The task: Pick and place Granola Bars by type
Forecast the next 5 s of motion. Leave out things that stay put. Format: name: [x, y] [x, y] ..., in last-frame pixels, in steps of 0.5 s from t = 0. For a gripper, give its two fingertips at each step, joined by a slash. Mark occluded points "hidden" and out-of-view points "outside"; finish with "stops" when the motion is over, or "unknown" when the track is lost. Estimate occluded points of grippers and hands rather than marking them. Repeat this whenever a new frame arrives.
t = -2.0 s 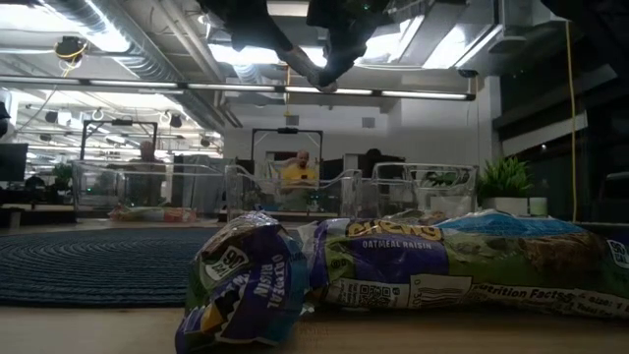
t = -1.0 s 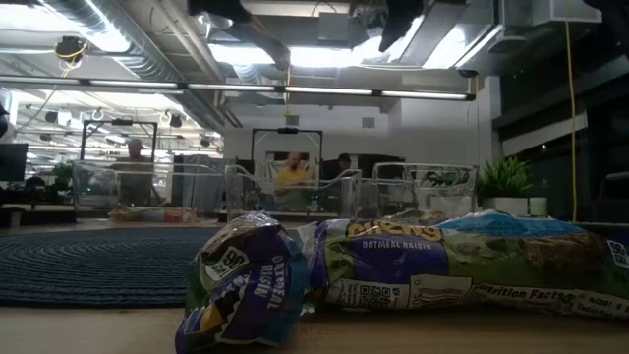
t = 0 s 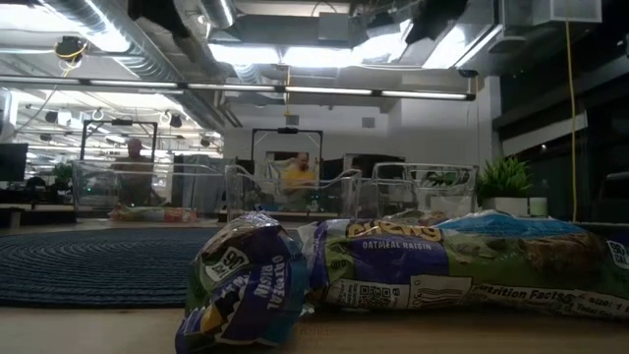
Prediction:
pale-wrapped granola bar: [192, 51] [190, 104] [181, 142] [172, 182] [166, 195] [163, 204] stops
robot's left gripper: [185, 36]/[186, 35] [181, 72]/[181, 72] [177, 121]/[177, 121] [162, 158]/[162, 157] [160, 160]/[162, 160] [156, 162]/[162, 161] [166, 115]/[172, 112] [170, 76]/[174, 70] [172, 67]/[174, 61] [173, 65]/[174, 59] [175, 60]/[175, 53]
robot's right gripper: [409, 40]/[407, 42] [424, 31]/[422, 34] [426, 38]/[425, 41] [426, 38]/[425, 41] [426, 38]/[425, 41] [426, 38]/[425, 41] [451, 17]/[447, 21] outside/[450, 1] outside/[476, 15] [562, 47]/[512, 86] [600, 156]/[529, 175]

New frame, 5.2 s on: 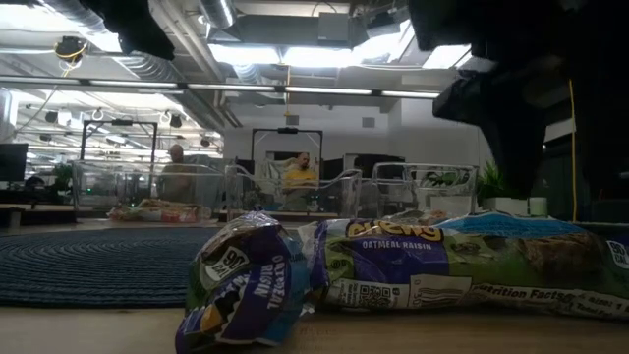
blue-wrapped granola bar: [509, 234] [509, 234] [509, 234] [444, 113] [383, 70] [324, 47] [314, 46] [304, 45] [299, 45] stops
robot's left gripper: [174, 57]/[173, 50] [172, 54]/[171, 47] [172, 54]/[171, 47] [172, 54]/[171, 46] [181, 20]/[175, 6] [214, 13]/outside [267, 21]/[267, 2] [308, 32]/[310, 12] [310, 38]/[312, 30] [310, 35]/[310, 34] [309, 39]/[309, 39]
robot's right gripper: [593, 193]/[519, 205] outside/[559, 281] [608, 284]/[578, 281] [481, 130]/[479, 130] [402, 97]/[402, 98] [339, 67]/[340, 67] [333, 59]/[334, 59] [331, 58]/[331, 58] [330, 57]/[331, 57] [329, 55]/[329, 54] [331, 53]/[333, 52]

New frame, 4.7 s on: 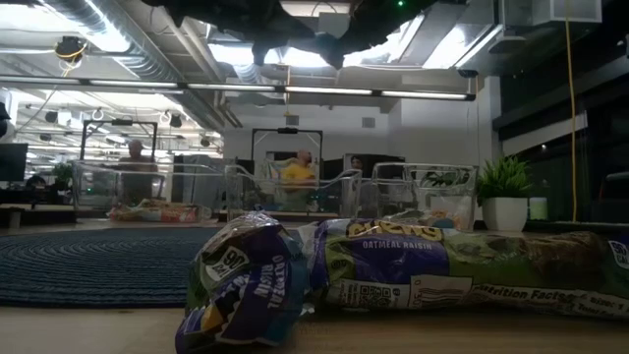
blue-wrapped granola bar: [298, 46] [292, 45] [246, 48] [201, 51] [175, 80] [150, 121] [129, 153] [124, 160] [119, 162] [113, 174] [102, 206]
robot's left gripper: [310, 35]/[310, 35] [303, 41]/[303, 41] [245, 18]/[245, 18] [209, 38]/[209, 37] [177, 65]/[177, 65] [153, 109]/[153, 109] [129, 147]/[130, 147] [127, 149]/[127, 149] [125, 151]/[125, 151] [120, 156]/[121, 156] [121, 153]/[128, 155]
robot's right gripper: [329, 55]/[330, 54] [339, 48]/[341, 46] [378, 37]/[380, 36] [379, 33]/[381, 34] [382, 36]/[383, 37] [383, 38]/[384, 38] [387, 43]/[388, 44] stops

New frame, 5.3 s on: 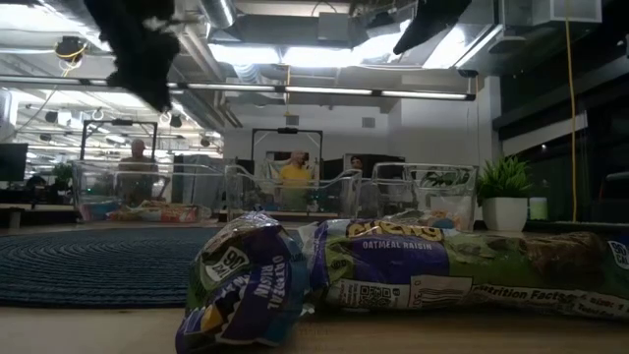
purple and green oatmeal raisin bar: [470, 267] [470, 267] [470, 267] [470, 267] [470, 267] [470, 267] [474, 264] [479, 260] [490, 259] [516, 67] [466, 37]
robot's left gripper: [161, 115]/[168, 111] [201, 51]/[203, 45] [207, 46]/[208, 41] [207, 45]/[206, 40] [206, 46]/[206, 41] [206, 46]/[206, 42] [207, 43]/[206, 39] stops
robot's right gripper: [395, 51]/[395, 52] outside/[433, 2] outside outside outside/[535, 16] outside/[523, 148] outside/[532, 249] outside/[573, 294] [578, 298]/[557, 299] [558, 72]/[558, 73] [505, 28]/[505, 28]

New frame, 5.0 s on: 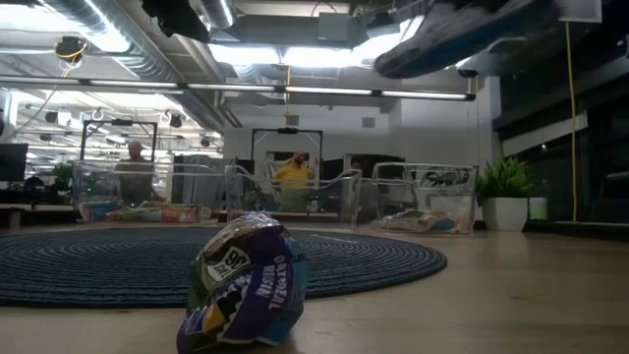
purple and green oatmeal raisin bar: [466, 37] [383, 64] [372, 73] [361, 83] [335, 102] [321, 148] [312, 182] [313, 200] [313, 214] stops
robot's right gripper: [505, 28]/[505, 28] [390, 74]/[390, 74] [392, 77]/[392, 77] [374, 83]/[374, 83] [342, 105]/[342, 105] [333, 148]/[333, 148] [322, 183]/[322, 183] [324, 199]/[325, 199] [323, 198]/[325, 199] [321, 149]/[322, 151] [349, 21]/[347, 25]

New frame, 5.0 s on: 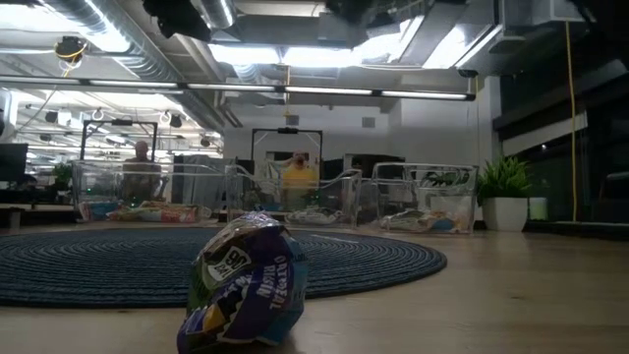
purple and green oatmeal raisin bar: [246, 281] [246, 281] [246, 281] [246, 281] [246, 281] [245, 281] [236, 247] [236, 169] [266, 104] [296, 64] [306, 79]
robot's left gripper: [209, 39]/[208, 34] [209, 38]/[208, 34] [209, 40]/[207, 36] [202, 53]/[200, 49] [202, 53]/[200, 49] [202, 53]/[200, 49] [202, 53]/[200, 49] [202, 53]/[200, 50] [202, 53]/[201, 49] [204, 53]/[203, 48] [209, 49]/[209, 45]
robot's right gripper: [349, 21]/[347, 25] outside outside outside [290, 157]/[233, 161] [286, 240]/[239, 238] [262, 241]/[255, 240] [275, 113]/[275, 114] [297, 95]/[297, 95] [336, 62]/[336, 62] [336, 82]/[336, 82]

